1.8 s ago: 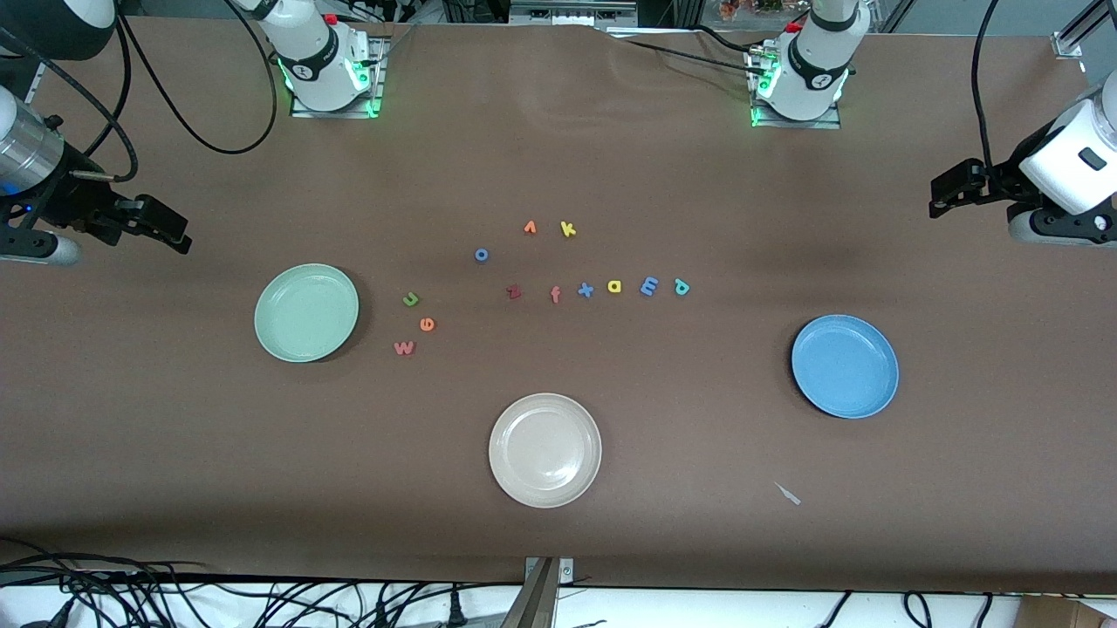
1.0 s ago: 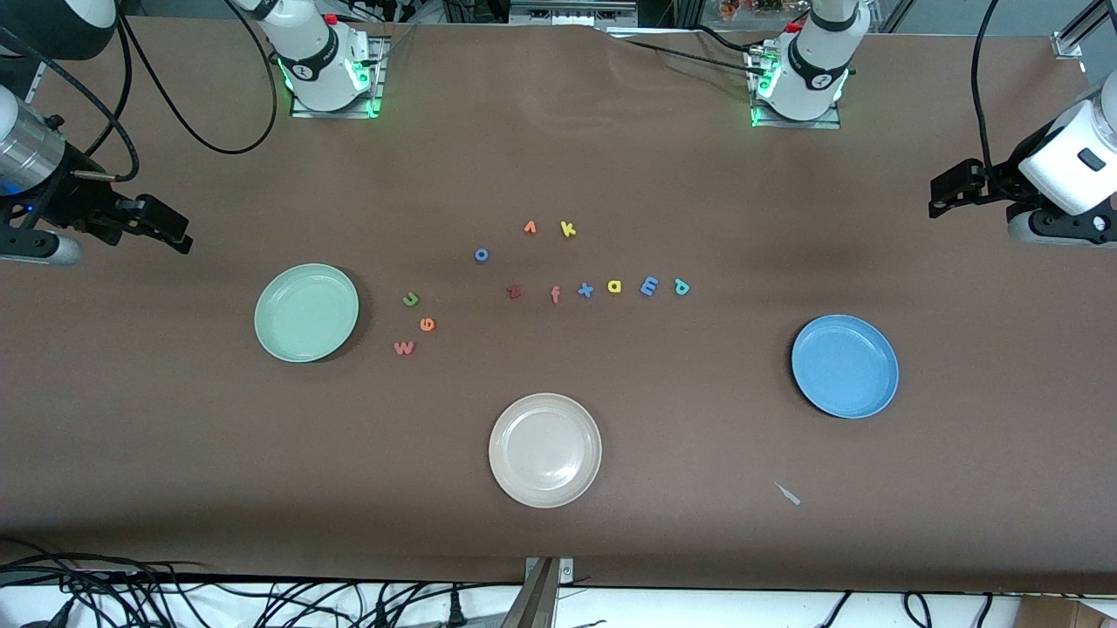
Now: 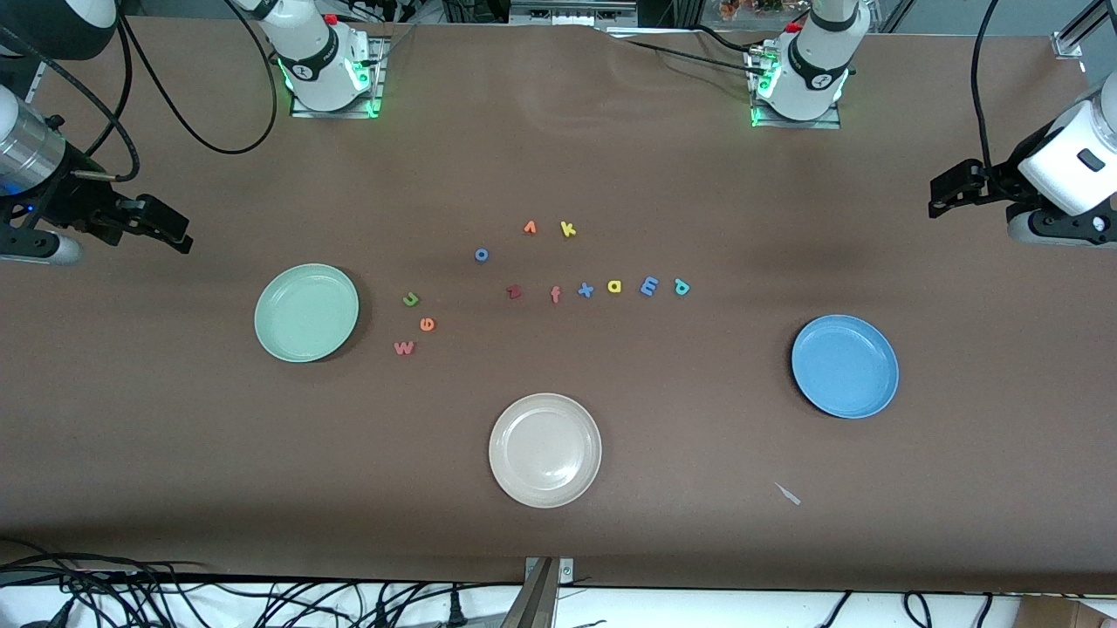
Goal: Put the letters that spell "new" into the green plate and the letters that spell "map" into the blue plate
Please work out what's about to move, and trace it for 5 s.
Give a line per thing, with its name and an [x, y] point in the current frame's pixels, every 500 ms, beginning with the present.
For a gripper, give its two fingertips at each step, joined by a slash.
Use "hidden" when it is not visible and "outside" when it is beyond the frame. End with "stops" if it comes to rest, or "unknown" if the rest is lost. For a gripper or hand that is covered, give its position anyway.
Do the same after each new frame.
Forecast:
robot's left gripper: [932, 210]/[1004, 215] [932, 210]/[1004, 215] [932, 210]/[1004, 215] [932, 210]/[1004, 216] [932, 210]/[1004, 216] [932, 211]/[1003, 216] [932, 211]/[1003, 216] [932, 211]/[1003, 216] [929, 212]/[1000, 217] [880, 248]/[940, 255] [773, 272]/[828, 282]
robot's right gripper: [122, 241]/[186, 248] [122, 241]/[187, 248] [122, 241]/[186, 248] [122, 241]/[186, 248] [124, 241]/[188, 248] [125, 241]/[189, 248] [125, 242]/[189, 248] [125, 242]/[189, 248] [128, 239]/[190, 251] [162, 254]/[219, 270] [246, 289]/[288, 320]

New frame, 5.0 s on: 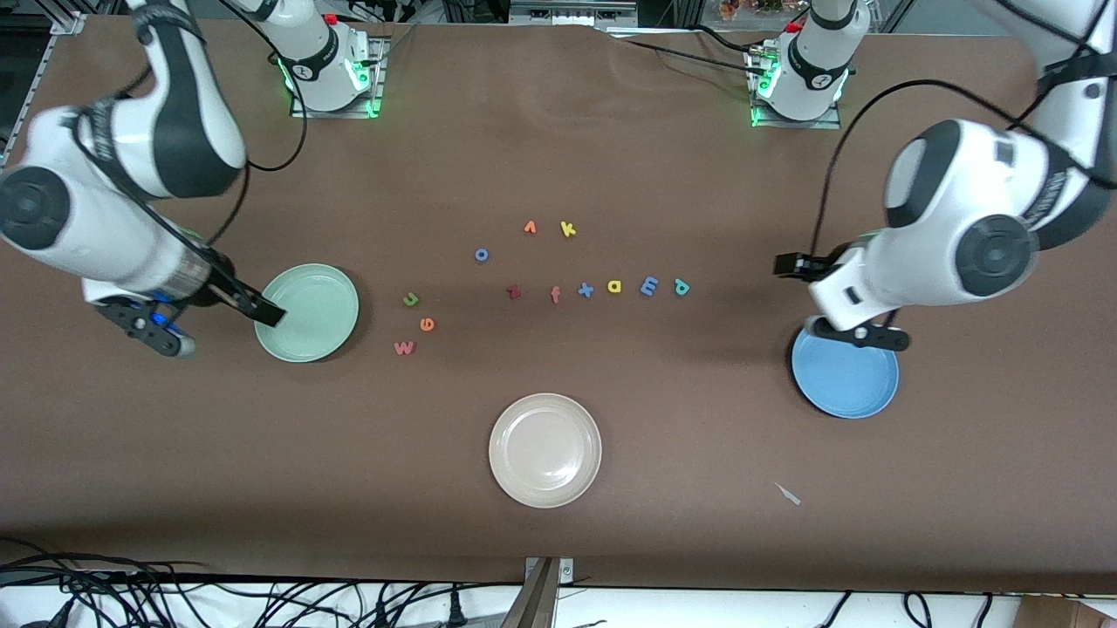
red letter w: [403, 347] [403, 347] [403, 347] [403, 347] [403, 347] [403, 347] [376, 341] hidden hidden [302, 307] [302, 307]
robot's left gripper: [782, 270]/[838, 280] [718, 288]/[770, 292] [680, 290]/[727, 292] [667, 287]/[711, 287] [658, 282]/[697, 282] [663, 283]/[695, 283] [670, 283]/[692, 283] [676, 283]/[687, 283] [683, 281]/[691, 280] [667, 296]/[696, 293] [661, 307]/[688, 300]
robot's right gripper: [235, 286]/[280, 315] [322, 300]/[355, 337] [368, 319]/[387, 360] [388, 329]/[400, 365] [396, 335]/[405, 363] [402, 342]/[406, 355] [384, 341]/[389, 353] [300, 315]/[307, 326] [291, 303]/[302, 316] [320, 290]/[344, 328] [389, 282]/[410, 319]

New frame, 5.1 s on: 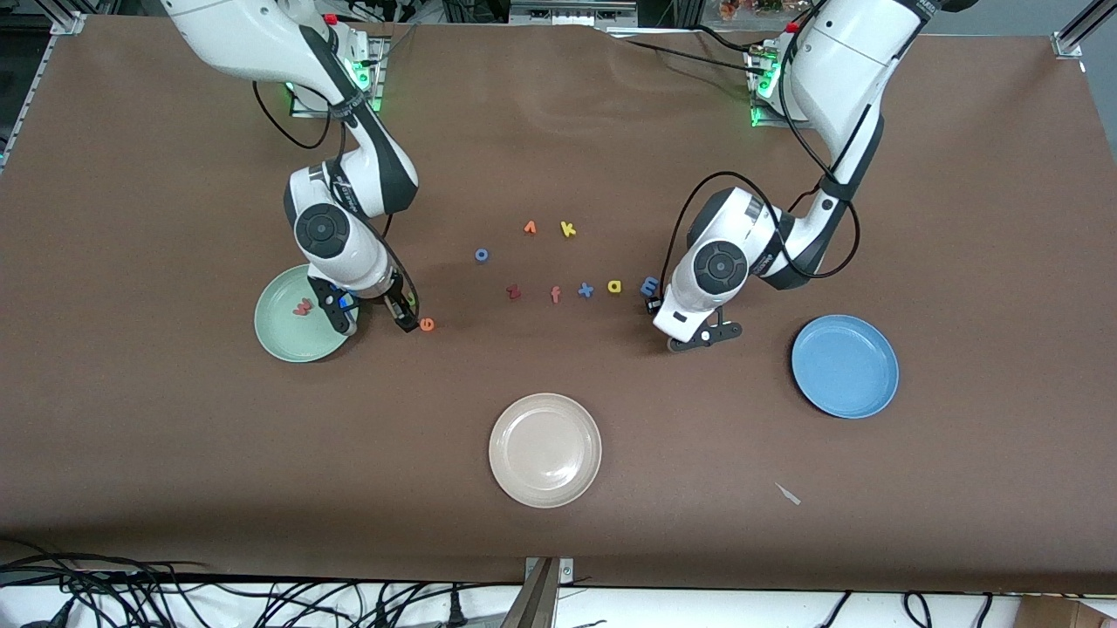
robot's left gripper: [660, 308]/[688, 301] [660, 308]/[686, 301] [660, 310]/[682, 303] [661, 310]/[676, 304] [662, 309]/[674, 305] [662, 314]/[674, 309] [690, 317]/[705, 315] [779, 331]/[794, 333] [829, 342]/[848, 349] [783, 337]/[829, 357] [693, 312]/[736, 335]
robot's right gripper: [391, 285]/[412, 321] [399, 284]/[419, 313] [404, 288]/[417, 306] [408, 295]/[414, 305] [341, 292]/[349, 301] [309, 282]/[319, 291] [310, 280]/[336, 303] [380, 295]/[407, 330] [407, 309]/[429, 345] [419, 315]/[435, 343] [426, 324]/[433, 335]

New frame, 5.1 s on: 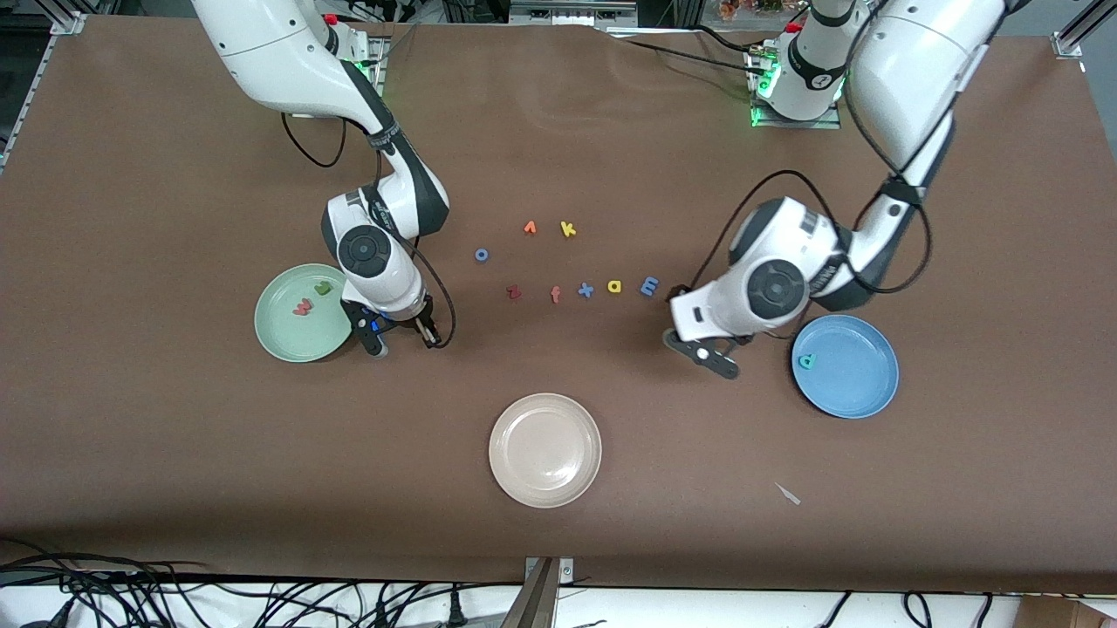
blue letter m: [649, 286] hidden hidden hidden hidden hidden hidden hidden hidden [827, 337] [827, 337]
robot's left gripper: [676, 306]/[718, 331] [648, 285]/[688, 306] [631, 278]/[668, 297] [637, 281]/[665, 296] [644, 287]/[656, 293] [695, 304]/[708, 310] [791, 330]/[804, 335] [814, 345]/[837, 352] [755, 339]/[802, 352] [654, 303]/[701, 310] [601, 278]/[645, 281]
robot's right gripper: [426, 325]/[433, 336] [366, 326]/[375, 336] [323, 317]/[334, 326] [308, 304]/[335, 325] [231, 279]/[287, 292] [145, 273]/[213, 271] [140, 267]/[208, 265] [85, 229]/[152, 230] [99, 224]/[166, 224] stops

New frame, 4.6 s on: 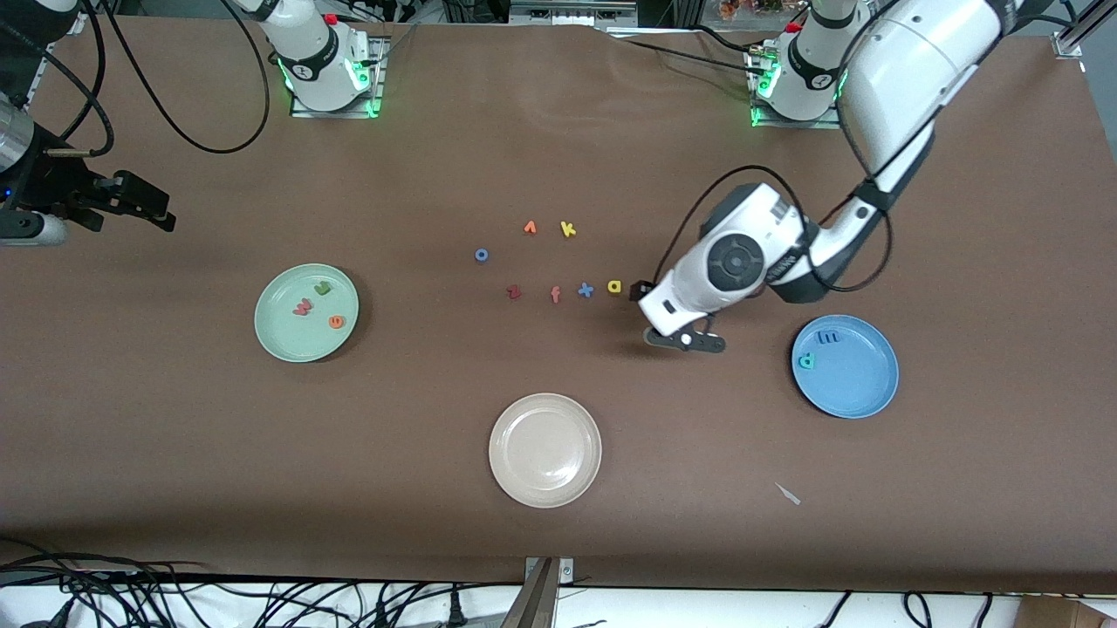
yellow letter a: [614, 286] hidden hidden hidden hidden hidden hidden hidden [829, 352] stops
robot's left gripper: [641, 298]/[687, 305] [599, 277]/[643, 280] [598, 282]/[637, 285] [604, 283]/[626, 284] [609, 284]/[622, 285] [651, 304]/[665, 305] [775, 335]/[789, 341] [835, 341]/[853, 351] [849, 349]/[897, 373] [891, 327]/[946, 345] [951, 304]/[1012, 310]

